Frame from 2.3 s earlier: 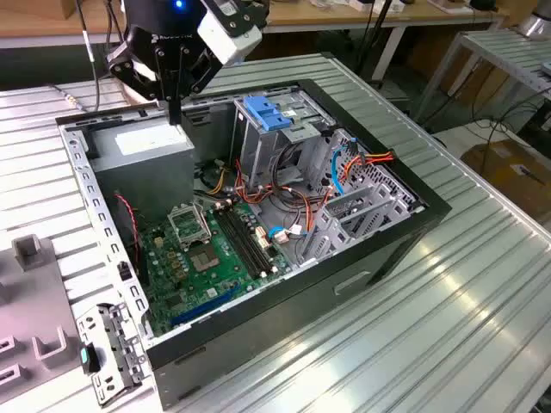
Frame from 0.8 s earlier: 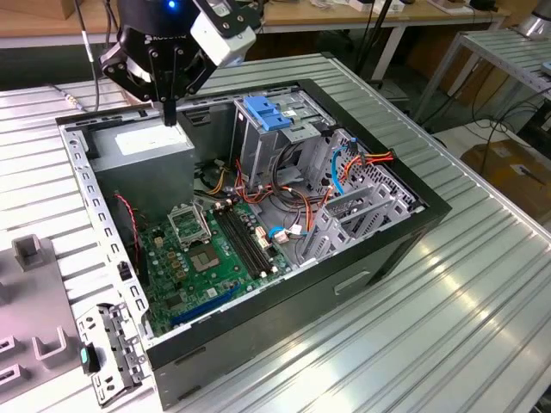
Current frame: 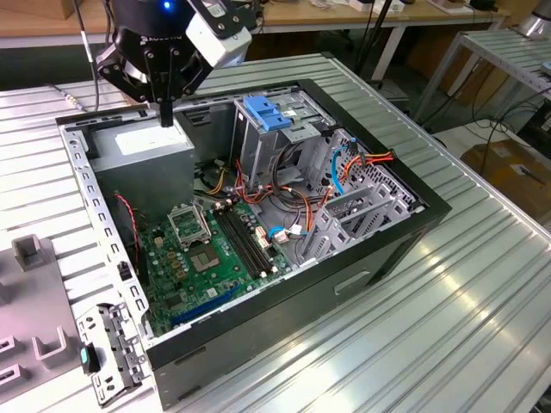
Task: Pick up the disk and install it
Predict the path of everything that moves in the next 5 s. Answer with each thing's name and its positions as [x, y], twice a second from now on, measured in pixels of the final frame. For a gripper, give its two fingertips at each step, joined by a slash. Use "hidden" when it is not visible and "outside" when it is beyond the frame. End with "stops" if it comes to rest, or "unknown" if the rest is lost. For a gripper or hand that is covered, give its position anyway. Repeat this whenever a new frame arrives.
gripper: [166, 125]/[166, 125] [164, 125]/[164, 125] [163, 126]/[163, 126] [161, 127]/[161, 127] [159, 127]/[159, 127] [157, 128]/[157, 128] [155, 129]/[154, 129] [153, 129]/[152, 130] [150, 130]/[150, 130] stops

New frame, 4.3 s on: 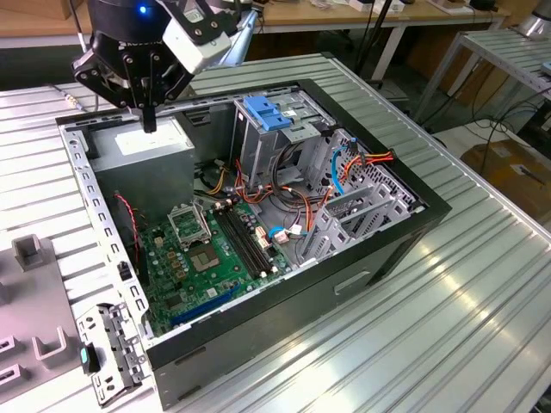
gripper: [150, 130]/[149, 131] [148, 131]/[147, 131] [146, 132]/[146, 132] [144, 132]/[144, 132] [142, 133]/[142, 133] [140, 133]/[140, 134] [139, 134]/[138, 134] [136, 135]/[135, 135] [130, 136]/[129, 136] [129, 136]/[128, 137] [125, 137]/[124, 137]

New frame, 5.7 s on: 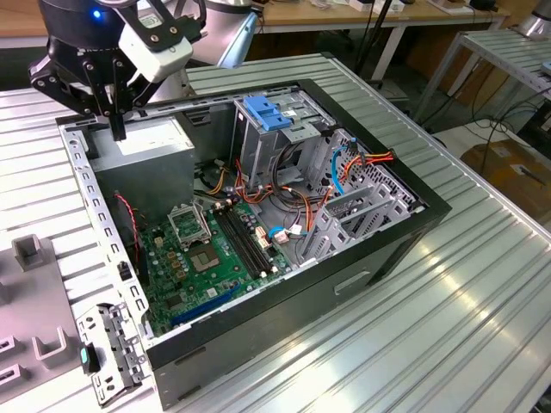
gripper: [119, 139]/[119, 139] [115, 140]/[114, 140] [111, 141]/[110, 141] [107, 142]/[106, 142] [103, 142]/[103, 142] [99, 143]/[99, 143] [94, 144]/[94, 145] [90, 145]/[90, 146] [86, 146]/[85, 147] stops

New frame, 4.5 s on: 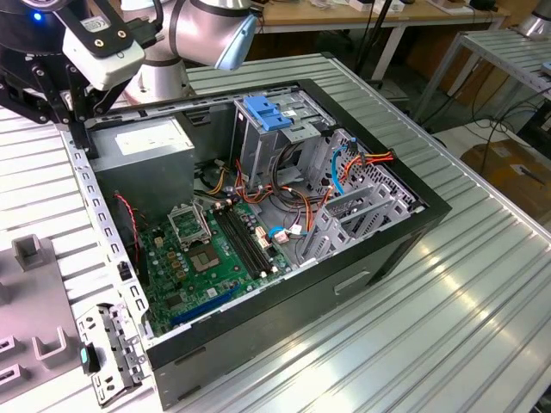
gripper: [83, 147]/[83, 147] [83, 147]/[83, 147] [79, 148]/[78, 148] [68, 150]/[67, 150] [64, 151]/[64, 151] [64, 151]/[64, 151] [64, 151]/[64, 151] [62, 151]/[62, 151] [57, 152]/[56, 153] [56, 153]/[56, 153] [51, 154]/[50, 154]

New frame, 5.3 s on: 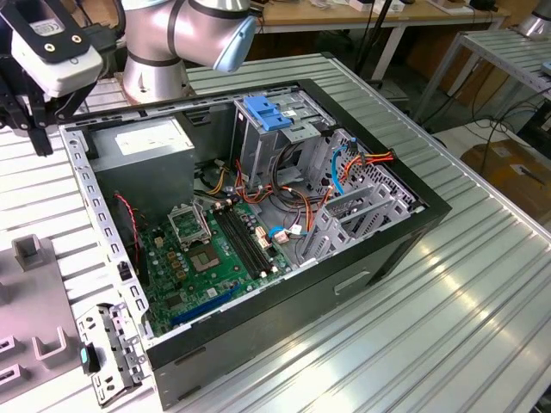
gripper: [46, 154]/[45, 154] [31, 156]/[30, 156] [4, 159]/[4, 159] outside outside outside outside outside outside outside outside

